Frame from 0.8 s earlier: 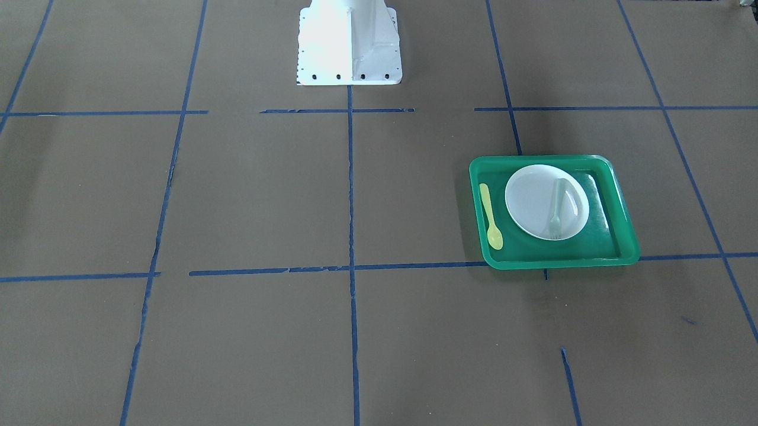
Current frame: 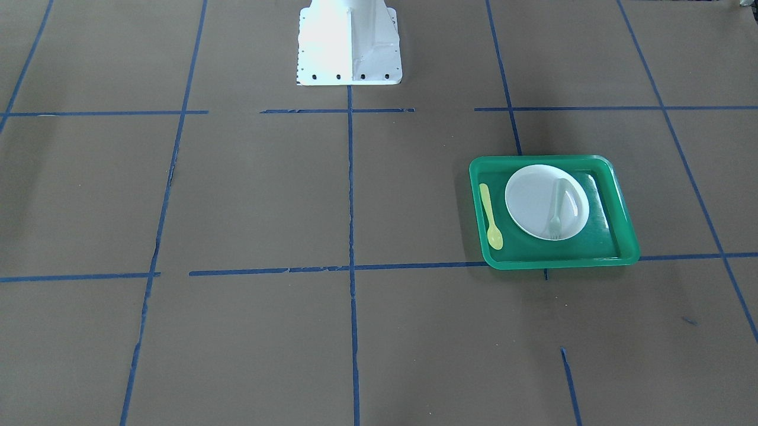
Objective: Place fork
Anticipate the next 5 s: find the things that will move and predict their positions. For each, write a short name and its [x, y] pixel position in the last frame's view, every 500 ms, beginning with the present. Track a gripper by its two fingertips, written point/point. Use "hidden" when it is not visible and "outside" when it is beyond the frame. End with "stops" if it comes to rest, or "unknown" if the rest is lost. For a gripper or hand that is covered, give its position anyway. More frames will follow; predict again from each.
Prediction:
robot's left gripper: outside outside/[757, 156] [727, 188]/[679, 173] [643, 203]/[603, 189] [607, 203]/[570, 191] [591, 202]/[555, 191] [582, 202]/[549, 191] [578, 202]/[548, 191] [575, 201]/[546, 191] [566, 200]/[552, 196] [564, 200]/[554, 196]

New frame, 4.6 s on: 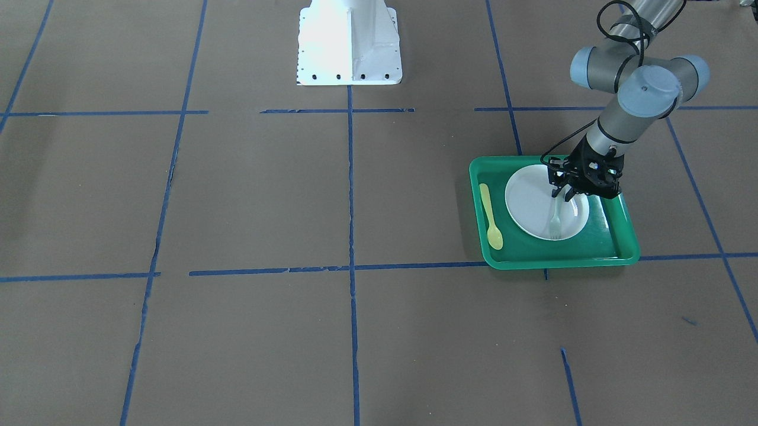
pale translucent plastic fork: [557, 208] [565, 210] [573, 211] [581, 213] [586, 212] [590, 211] stops
robot's left gripper: [565, 200]/[553, 196] [563, 199]/[554, 196] [562, 198]/[553, 195] [580, 198]/[571, 197] [604, 189]/[595, 189] [605, 190]/[593, 189] [628, 188]/[591, 187] [698, 182]/[657, 179] outside outside outside

